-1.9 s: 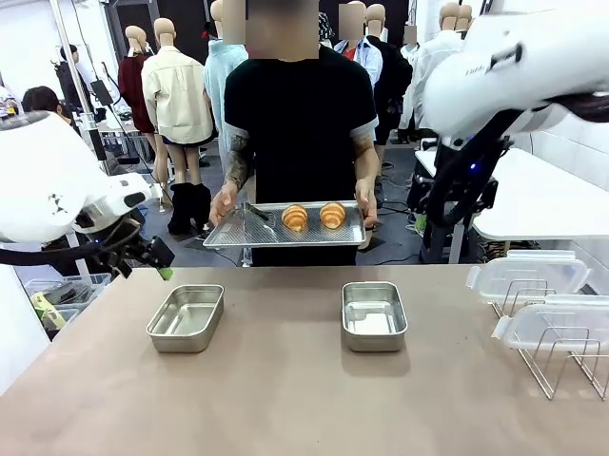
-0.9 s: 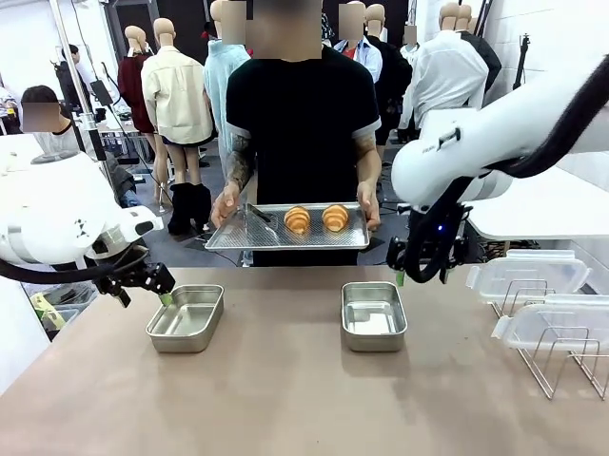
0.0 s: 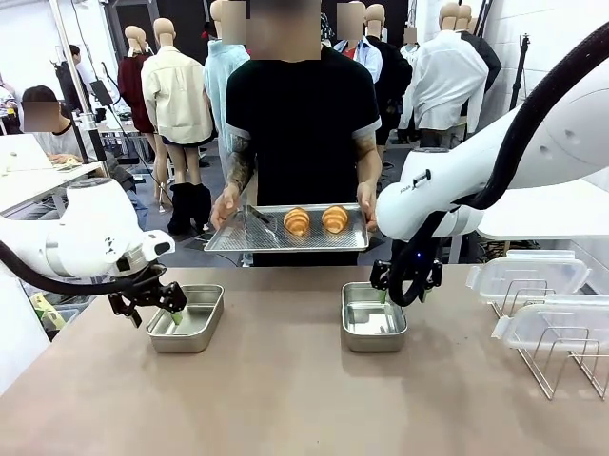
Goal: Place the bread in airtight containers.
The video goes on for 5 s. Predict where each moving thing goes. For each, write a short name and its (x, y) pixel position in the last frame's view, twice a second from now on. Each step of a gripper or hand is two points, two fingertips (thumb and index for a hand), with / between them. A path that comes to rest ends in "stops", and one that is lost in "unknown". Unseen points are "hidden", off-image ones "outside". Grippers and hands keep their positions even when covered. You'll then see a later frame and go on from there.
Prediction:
steel food container: (187, 318) (187, 318) (187, 318) (193, 318) (196, 317) (197, 313) (204, 294) (186, 283) stops
steel food container: (373, 316) (373, 316) (376, 317) (377, 315) (376, 314) (376, 312) (374, 301) (377, 288) stops
croissant: (297, 222) (296, 223) (296, 224) (295, 225) (295, 225) (294, 225) (293, 224) (293, 225) (292, 228) (288, 230) (285, 232)
croissant: (335, 219) (334, 220) (334, 221) (333, 222) (334, 223) (333, 223) (332, 222) (331, 223) (330, 226) (327, 226) (323, 227)
metal tray with mesh: (292, 228) (291, 229) (291, 230) (290, 231) (290, 231) (289, 231) (288, 230) (288, 232) (286, 235) (283, 238) (280, 240)
metal tongs: (255, 219) (254, 220) (253, 221) (252, 222) (252, 222) (251, 222) (250, 221) (250, 222) (252, 213) (260, 201) (269, 211)
hand on the left: (230, 206)/(218, 229) (230, 207)/(217, 230) (228, 208)/(216, 231) (227, 209)/(215, 232) (227, 209)/(215, 232) (228, 210)/(215, 232) (233, 209)/(215, 229) (253, 212)/(232, 224) (257, 206)/(238, 215) (263, 191)/(245, 200) (272, 197)/(254, 205)
hand on the right: (366, 207)/(369, 230) (366, 208)/(368, 231) (365, 209)/(368, 232) (364, 210)/(368, 233) (364, 210)/(368, 233) (363, 213)/(367, 234) (362, 221)/(368, 233) (360, 227)/(368, 235) (359, 228)/(368, 237) (356, 229)/(366, 239) (352, 230)/(361, 239)
robot's left gripper: (175, 325)/(139, 327) (174, 326)/(145, 327) (169, 324)/(158, 324) (170, 326)/(170, 326) (171, 326)/(171, 326) (171, 326)/(171, 326) (176, 301)/(176, 301) (150, 290)/(150, 290) stops
robot's right gripper: (419, 300)/(381, 301) (406, 306)/(384, 306) (395, 305)/(392, 305) (401, 306)/(399, 306) (398, 305)/(396, 304) (398, 305)/(396, 305) (396, 294)/(394, 293) (406, 275)/(404, 275) stops

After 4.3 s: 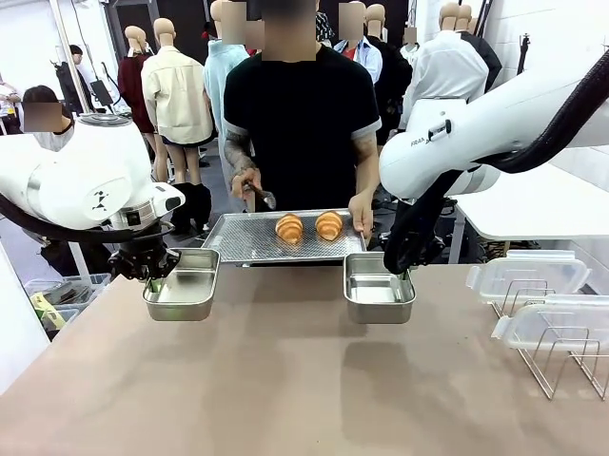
croissant: (289, 229) (286, 231) (283, 233) (226, 207) (197, 245) (187, 278) (185, 286) stops
croissant: (328, 226) (325, 227) (321, 228) (329, 228) (331, 222) (333, 221) (335, 221) (330, 214) (326, 213) stops
metal tray with mesh: (285, 237) (281, 239) (278, 241) (285, 242) (290, 232) (291, 231) (292, 231) (287, 223) (283, 221) stops
metal tongs: (257, 197) (265, 207) (274, 218) (226, 188) (197, 221) (189, 243) (193, 212) (235, 211) (243, 212) stops
hand on the left: (260, 189)/(241, 198) (268, 195)/(250, 203) (277, 200)/(260, 208) (234, 177)/(214, 183) (210, 206)/(187, 208) (204, 227)/(177, 230) (207, 197)/(181, 195) (238, 201)/(220, 212) (245, 204)/(228, 216) stops
hand on the right: (358, 229)/(367, 238) (354, 230)/(363, 239) (350, 231)/(359, 239) (359, 229)/(367, 238) (361, 226)/(369, 235) (362, 224)/(370, 233) (364, 225)/(371, 233) (359, 218)/(366, 227) (354, 216)/(362, 225) stops

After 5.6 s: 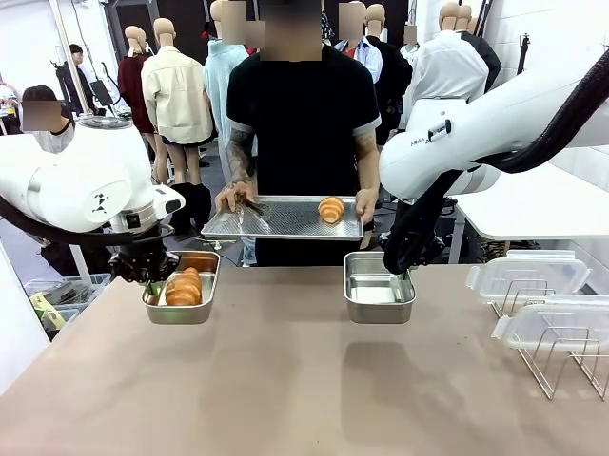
steel food container: (182, 287) (182, 309) (183, 323) stops
croissant: (184, 289) (185, 309) (186, 324) stops
croissant: (331, 210) (337, 209) (336, 211) (335, 211) (333, 212) (333, 213) (334, 214) (335, 214) (334, 215) (329, 219) (314, 216)
metal tongs: (248, 208) (253, 210) (254, 211) (252, 211) (250, 211) (250, 212) (250, 213) (251, 213) (264, 206) (313, 198) (299, 196)
hand on the left: (253, 200)/(234, 211) (260, 202)/(239, 213) (260, 203)/(239, 214) (258, 203)/(237, 214) (257, 204)/(236, 214) (256, 205)/(235, 215) (256, 205)/(235, 216) (257, 205)/(235, 216) (267, 196)/(249, 206) (310, 184)/(293, 199) (292, 179)/(279, 194)
robot's left gripper: (152, 295)/(152, 295) (154, 316)/(154, 316) (155, 332)/(155, 332) (161, 322)/(145, 322) (153, 302)/(120, 300) (100, 285)/(60, 281) (73, 287)/(31, 286) (78, 283)/(37, 281) stops

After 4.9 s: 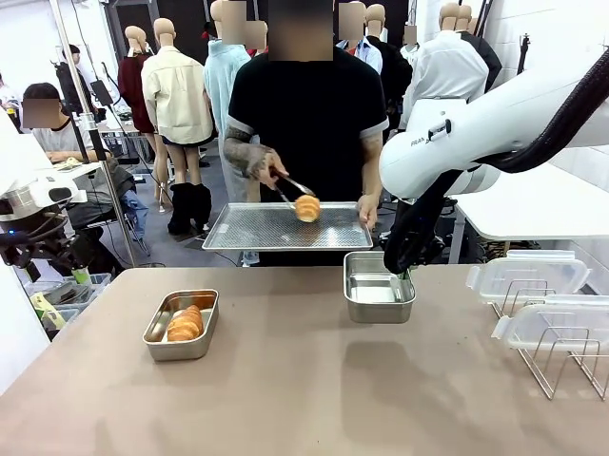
steel food container: (379, 288) (379, 288) (379, 288) (379, 288) (379, 288) (379, 288) (379, 288) (379, 288) (379, 288) (390, 300) (391, 317)
croissant: (306, 208) (344, 247) (372, 283) (369, 290) (369, 290) (369, 290) (369, 290) (369, 290) (369, 290) (382, 304) (383, 320)
metal tray with mesh: (290, 226) (297, 223) (302, 224) (304, 225) (299, 221) (284, 220) stops
metal tongs: (293, 190) (325, 222) (347, 244) (330, 237) (244, 206) (242, 213) (245, 216) (241, 213) (243, 213) stops
hand on the left: (287, 175)/(274, 188) (313, 197)/(297, 216) (342, 223)/(320, 238) (325, 216)/(303, 230) (243, 196)/(228, 209) (245, 204)/(228, 217) (247, 208)/(229, 220) (243, 206)/(226, 218) (245, 204)/(228, 216) stops
hand on the right: (364, 219)/(370, 229) (369, 212)/(376, 222) (371, 211)/(377, 220) (372, 211)/(378, 220) (370, 210)/(377, 219) (355, 208)/(362, 219) (355, 213)/(363, 223) stops
robot's right gripper: (403, 277)/(401, 277) (403, 277)/(401, 277) (403, 277)/(401, 277) (403, 277)/(401, 277) (403, 277)/(401, 277) (403, 277)/(401, 277) (403, 277)/(401, 277) (403, 277)/(401, 277) (403, 277)/(401, 277) (414, 289)/(412, 289) (414, 304)/(412, 304)

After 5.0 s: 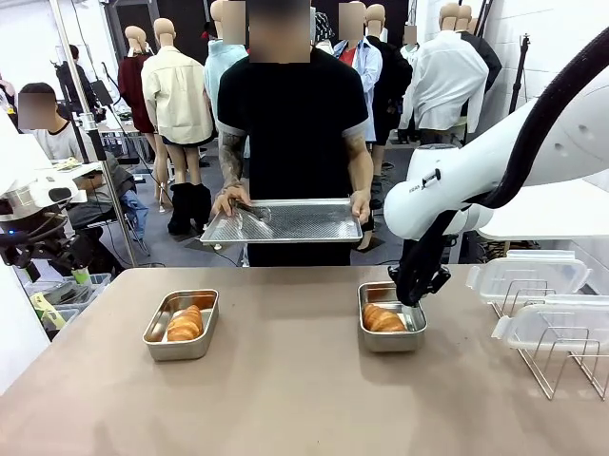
metal tray with mesh: (285, 220) (283, 222) (282, 223) (284, 223) (288, 221) (293, 220) (374, 199) (457, 182) (503, 188) (517, 199) (518, 201)
metal tongs: (246, 213) (245, 213) (243, 214) (244, 213) (247, 212) (251, 211) (341, 198) (449, 183) (514, 191) (529, 206) (528, 209)
hand on the left: (249, 204)/(230, 215) (248, 205)/(230, 216) (246, 205)/(228, 216) (247, 205)/(229, 215) (250, 204)/(231, 215) (253, 203)/(234, 214) (329, 195)/(321, 210) (435, 184)/(434, 199) (514, 195)/(511, 206) (537, 211)/(534, 219) (524, 207)/(525, 218)
hand on the right: (356, 213)/(364, 223) (355, 214)/(362, 225) (354, 215)/(361, 226) (355, 215)/(362, 226) (359, 213)/(366, 222) (364, 210)/(370, 219) (404, 182)/(414, 189) (447, 164)/(460, 168) (480, 169)/(492, 171) (492, 178)/(504, 180) (492, 179)/(505, 180)
robot's right gripper: (414, 304)/(412, 304) (416, 305)/(407, 304) (427, 294)/(397, 292) (443, 276)/(401, 275) (499, 253)/(454, 262) (567, 249)/(529, 262) outside (581, 226)/outside (561, 266)/(578, 288) stops

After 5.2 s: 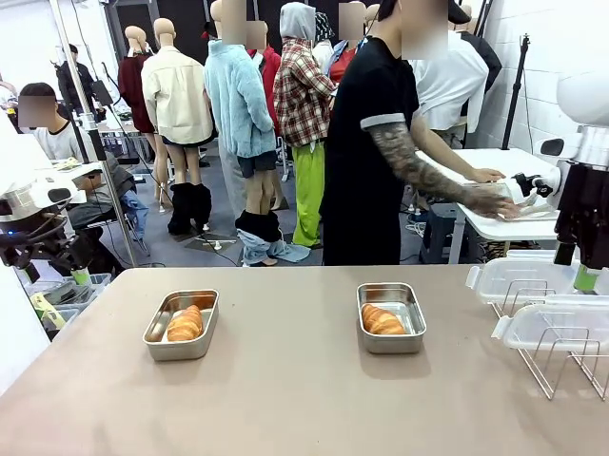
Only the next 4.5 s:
hand on the left: (514, 201)/(519, 215) (319, 259)/(310, 273) (263, 259)/(255, 274) (255, 261)/(248, 276) (260, 262)/(253, 277) (270, 263)/(263, 278) stops
hand on the right: (491, 179)/(505, 178) (451, 193)/(465, 186) (375, 261)/(382, 268) (364, 265)/(373, 276) (368, 266)/(376, 276) (377, 267)/(384, 278) stops
robot's right gripper: (561, 265)/(579, 288) (561, 265)/(579, 288) (561, 265)/(579, 288) (561, 265)/(579, 288) (561, 265)/(579, 288) (560, 266)/(577, 289) (556, 289)/(571, 313) (552, 296)/(566, 322) (549, 298)/(557, 315) (550, 306)/(552, 311)

